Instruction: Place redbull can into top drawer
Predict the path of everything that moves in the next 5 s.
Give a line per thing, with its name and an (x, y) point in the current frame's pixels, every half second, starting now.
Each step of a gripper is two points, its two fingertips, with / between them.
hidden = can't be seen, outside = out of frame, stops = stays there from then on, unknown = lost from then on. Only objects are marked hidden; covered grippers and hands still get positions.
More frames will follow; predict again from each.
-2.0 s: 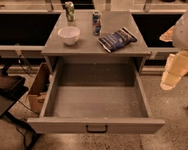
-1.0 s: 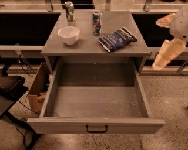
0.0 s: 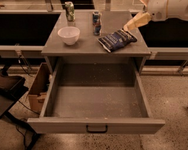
blue and silver redbull can: (97, 23) (97, 23) (97, 23) (97, 23) (97, 23) (97, 23) (97, 23) (96, 24) (94, 24) (93, 22) (97, 13)
robot gripper: (125, 29)/(137, 0) (121, 29)/(133, 1) (109, 29)/(124, 4) (95, 28)/(111, 11) (89, 29)/(108, 15) (89, 28)/(109, 14) (87, 26)/(106, 13) (86, 24)/(98, 16) (88, 23)/(94, 18) (86, 22)/(93, 16) (89, 12)/(97, 6)

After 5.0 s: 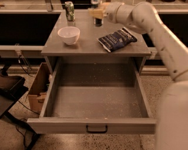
blue and silver redbull can: (97, 13) (102, 16) (99, 46) (97, 70) (96, 79) (92, 81) (84, 85) (83, 86) (81, 87) stops
robot gripper: (89, 12)/(97, 6) (94, 15)/(101, 10) (90, 47)/(98, 39) (89, 72)/(96, 62) (88, 81)/(94, 71) (85, 84)/(90, 74) (77, 88)/(83, 78) (76, 89)/(81, 79) (74, 89)/(79, 80) (73, 91)/(78, 80) (72, 94)/(80, 77)

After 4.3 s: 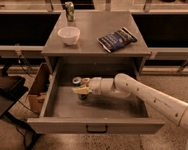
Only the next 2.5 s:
robot gripper: (73, 90)/(78, 81) (73, 93)/(79, 78) (72, 95)/(81, 75) (73, 92)/(82, 68) (77, 76)/(82, 50) (79, 65)/(83, 38)

